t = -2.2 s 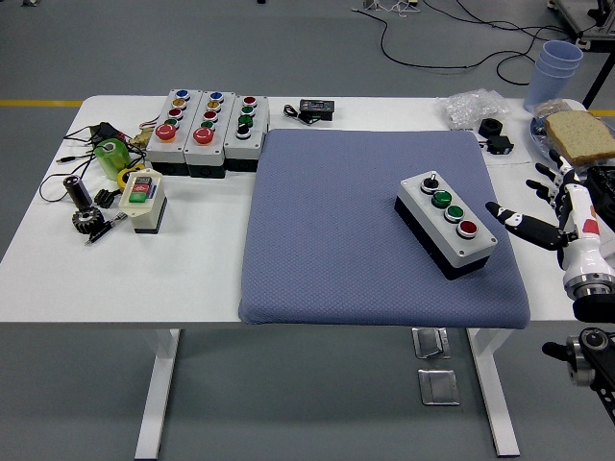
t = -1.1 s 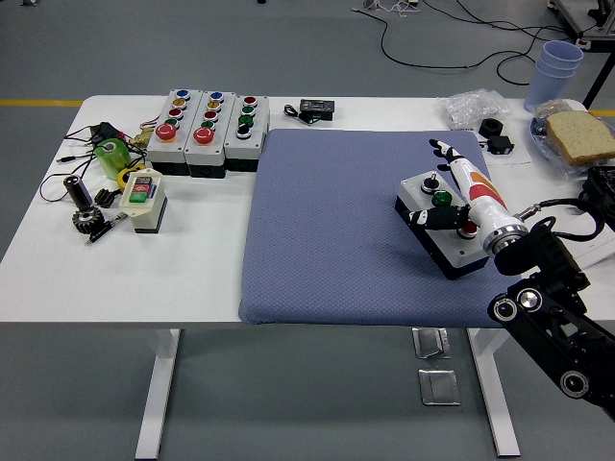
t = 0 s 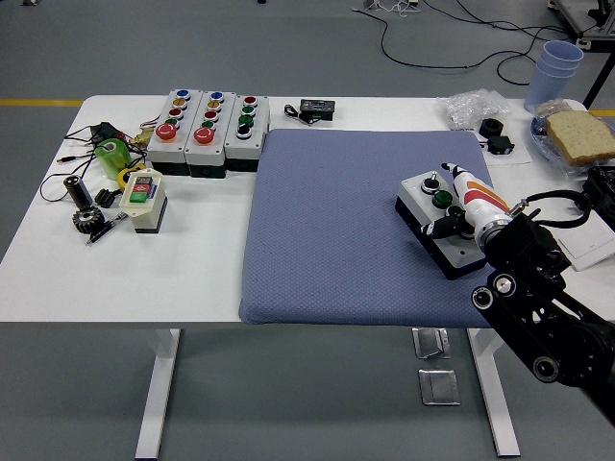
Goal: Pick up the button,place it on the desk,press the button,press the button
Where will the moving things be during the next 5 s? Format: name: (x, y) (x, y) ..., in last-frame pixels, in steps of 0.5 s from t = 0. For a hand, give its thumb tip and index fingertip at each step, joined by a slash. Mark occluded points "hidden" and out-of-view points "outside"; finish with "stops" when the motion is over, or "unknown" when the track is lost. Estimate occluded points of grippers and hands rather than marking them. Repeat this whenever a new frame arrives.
grey four-button control box: (446, 224) (448, 223) (450, 225) (446, 222) (404, 212) (367, 234) (364, 243) (368, 249) stops
white and black robot hand: (421, 230)/(443, 165) (424, 236)/(449, 177) (423, 245)/(450, 187) (426, 240)/(447, 184) (391, 237)/(400, 173) (363, 263)/(347, 199) (359, 271)/(339, 202) (357, 274)/(338, 198) (369, 229)/(368, 163) (391, 222)/(394, 187) (393, 249)/(395, 220)

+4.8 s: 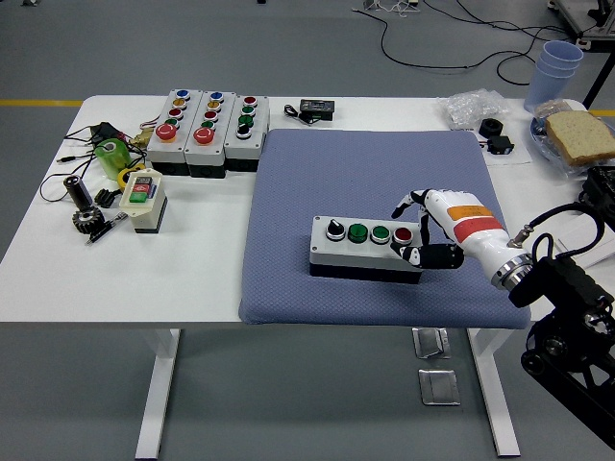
white and black robot hand: (391, 246)/(393, 216) (395, 255)/(399, 226) (399, 263)/(403, 234) (400, 267)/(404, 236) (384, 252)/(388, 224) (374, 258)/(377, 230) (377, 264)/(381, 233) (387, 239)/(391, 213) (439, 172)/(450, 145) (563, 158)/(561, 113) (582, 179)/(571, 154)

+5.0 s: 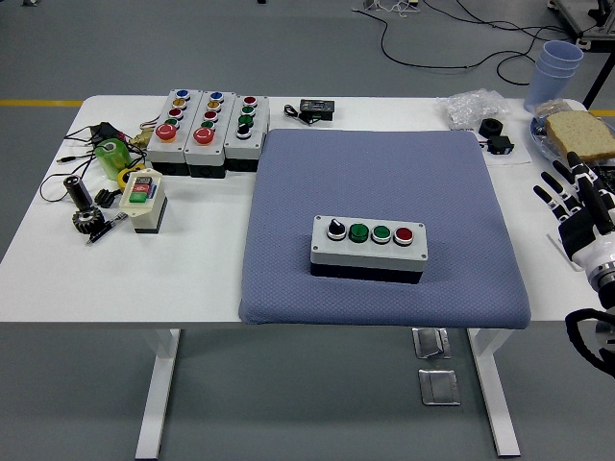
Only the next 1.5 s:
white and black robot hand: (582, 179)/(571, 154) (578, 180)/(566, 157) (574, 184)/(559, 162) (571, 188)/(555, 167)

